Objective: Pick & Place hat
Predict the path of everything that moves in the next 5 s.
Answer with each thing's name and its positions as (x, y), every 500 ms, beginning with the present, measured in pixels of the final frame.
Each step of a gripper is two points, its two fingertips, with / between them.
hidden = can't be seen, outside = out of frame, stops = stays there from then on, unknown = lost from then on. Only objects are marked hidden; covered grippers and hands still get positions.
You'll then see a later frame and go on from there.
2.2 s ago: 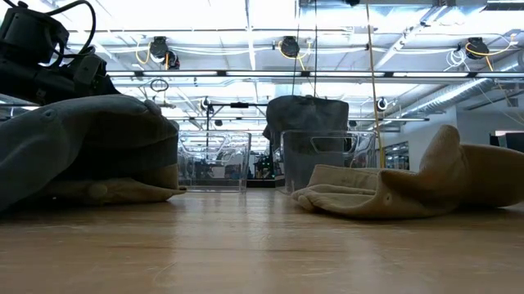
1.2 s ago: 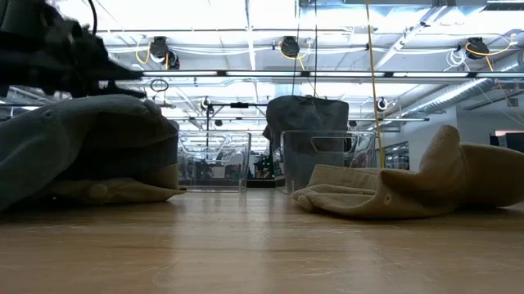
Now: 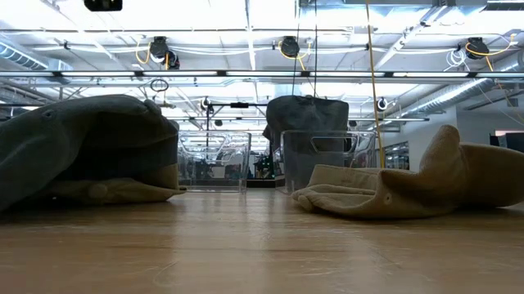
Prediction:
dark gray cap: (78, 149) (78, 149) (78, 149) (78, 149) (77, 153) (75, 158) (75, 157) (73, 157) (74, 157) (117, 118) (163, 69)
robot's left gripper: outside (131, 4)/outside (141, 34)/(172, 1) (121, 52)/(165, 26) (130, 111)/(177, 93) (99, 129)/(138, 123) (120, 127)/(161, 113) (102, 130)/(140, 116) (121, 129)/(123, 129) (152, 69)/(152, 69) outside

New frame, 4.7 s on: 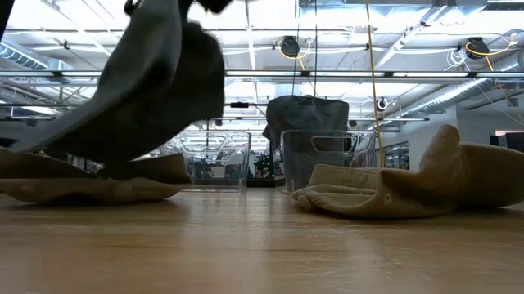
dark gray cap: (145, 91) (176, 55) (198, 40) (235, 22) (263, 13) (281, 11) (291, 10) (310, 7) (348, 4) (375, 5) (359, 22)
robot's left gripper: (167, 22)/(167, 22) outside outside outside outside outside outside outside outside outside outside

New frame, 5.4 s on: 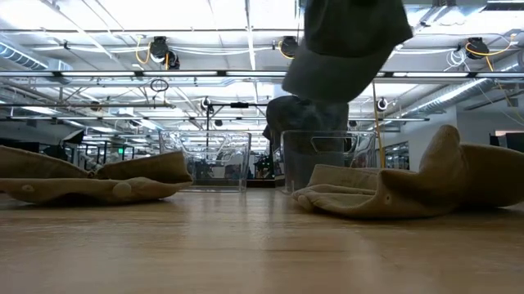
dark gray cap: (346, 36) (329, 53) (315, 71) (316, 93) (317, 111) (317, 117) (318, 122) (318, 126) stops
robot's right gripper: outside (328, 2)/(328, 2) (327, 23)/(327, 23) (326, 49)/(326, 49) (319, 69)/(319, 69) (307, 89)/(305, 88) (309, 67)/(306, 65) (297, 80)/(297, 80) (308, 116)/(308, 116) (306, 61)/(306, 61) (318, 16)/(318, 16)

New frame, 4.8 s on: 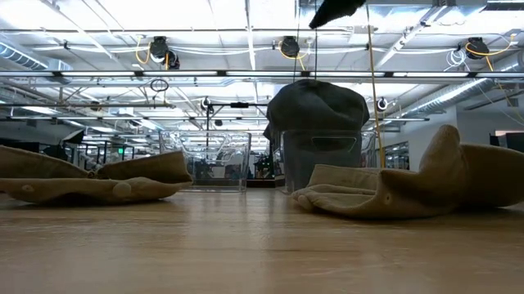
tan cap: hidden hidden hidden hidden hidden hidden hidden hidden hidden (509, 29) (433, 38)
robot's right gripper: (312, 31)/(312, 31) (329, 4)/(329, 4) outside outside outside/(445, 31) outside outside outside outside outside outside

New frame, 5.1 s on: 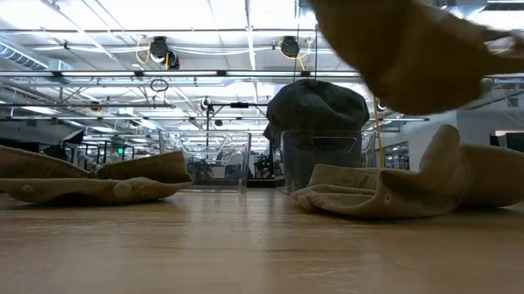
tan cap: (408, 41) (312, 26) (292, 17) (286, 11) (284, 7) (286, 7) (269, 14) (265, 13) (266, 6) (272, 2) (278, 4)

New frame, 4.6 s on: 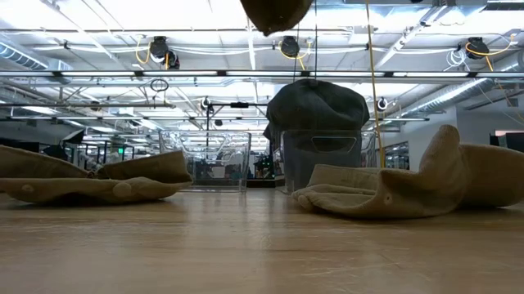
tan cap: (276, 2) (278, 5) hidden hidden hidden (290, 3) (272, 1) (240, 0) hidden hidden hidden

